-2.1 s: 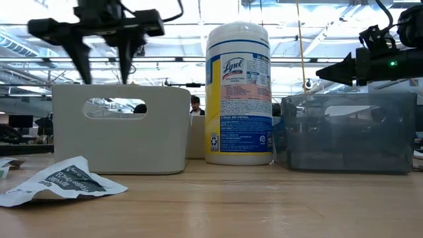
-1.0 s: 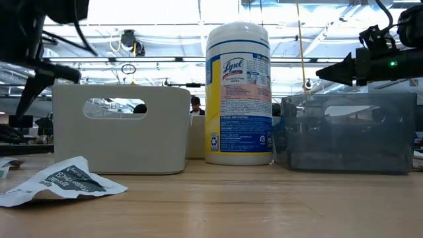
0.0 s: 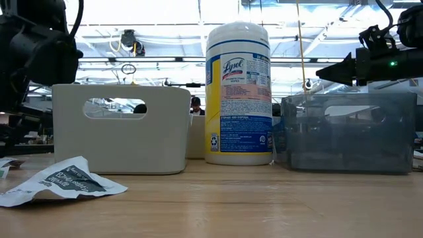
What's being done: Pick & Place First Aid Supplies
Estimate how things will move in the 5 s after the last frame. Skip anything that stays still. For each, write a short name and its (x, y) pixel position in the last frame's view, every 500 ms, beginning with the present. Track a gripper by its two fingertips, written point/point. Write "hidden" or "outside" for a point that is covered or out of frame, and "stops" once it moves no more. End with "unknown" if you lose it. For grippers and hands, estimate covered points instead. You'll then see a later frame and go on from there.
small white packet: hidden hidden hidden (5, 155) (4, 155) (5, 156) (5, 157) (7, 149) (25, 123) (44, 97) (84, 93)
robot's left gripper: outside outside outside outside outside outside/(3, 152) outside/(7, 149) outside/(10, 158) (11, 152)/(12, 152) (43, 99)/(44, 99) (73, 76)/(73, 76)

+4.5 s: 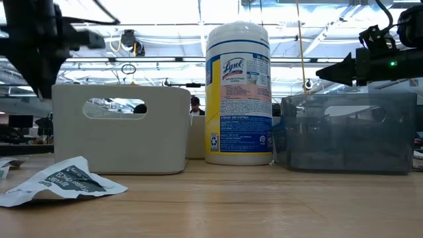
small white packet: (44, 97) (84, 93) (124, 89) hidden hidden hidden hidden hidden hidden hidden hidden
white and green packet: (1, 173) (1, 173) (1, 173) (1, 173) (1, 173) (1, 173) (1, 173) (1, 173) (1, 158) (2, 122) (20, 101)
robot's left gripper: (43, 99)/(44, 99) (73, 76)/(73, 76) (134, 68)/(134, 68) (142, 102)/(142, 102) (122, 102)/(143, 100) (112, 61)/(114, 40) outside outside outside outside outside

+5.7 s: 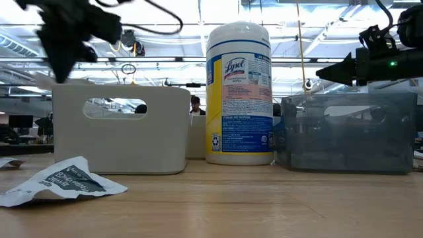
white and green packet: (62, 84) (111, 104) (178, 107) hidden hidden hidden hidden hidden hidden hidden hidden
robot's left gripper: (59, 82)/(59, 82) (106, 102)/(106, 102) (182, 98)/(182, 98) (196, 121)/(196, 121) (191, 114)/(191, 111) (177, 85)/(175, 78) (94, 48)/(68, 28) outside outside outside outside

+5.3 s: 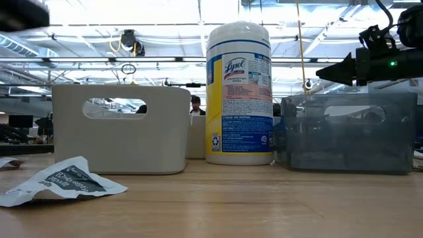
white gauze packet: hidden hidden (89, 61) (147, 97) (175, 110) (192, 118) hidden hidden hidden hidden hidden
robot's left gripper: outside outside (110, 70)/(110, 70) (146, 94)/(146, 94) (188, 98)/(188, 98) (190, 125)/(190, 125) (193, 126)/(192, 125) (184, 106)/(183, 102) (175, 105)/(176, 102) (161, 109)/(165, 106) (148, 111)/(152, 108)

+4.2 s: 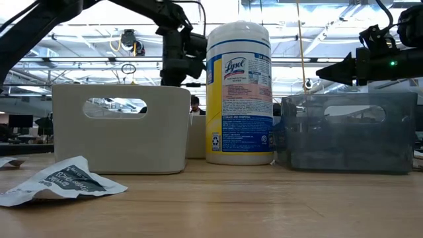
white gauze packet: hidden hidden hidden hidden hidden hidden (118, 126) (120, 113) (143, 109) (170, 108) (191, 106)
robot's left gripper: (169, 107)/(171, 103) (157, 109)/(161, 107) (141, 113)/(145, 110) (126, 127)/(128, 125) (128, 147)/(131, 147) (125, 154)/(127, 154) (124, 134)/(124, 134) (118, 113)/(118, 113) (148, 104)/(148, 104) (161, 106)/(161, 106) (194, 100)/(193, 100)

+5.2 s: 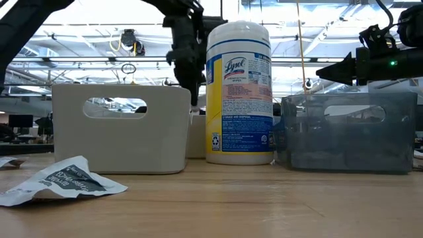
white gauze packet: (196, 106) (196, 124) hidden hidden hidden hidden hidden hidden hidden hidden hidden
robot's left gripper: (195, 104)/(195, 104) (198, 127)/(198, 126) (201, 127)/(199, 126) (182, 123)/(186, 122) (183, 115)/(185, 114) (153, 116)/(158, 119) (142, 117)/(148, 116) (142, 135)/(153, 135) (142, 154)/(152, 155) (147, 144)/(153, 145) (145, 133)/(146, 133)

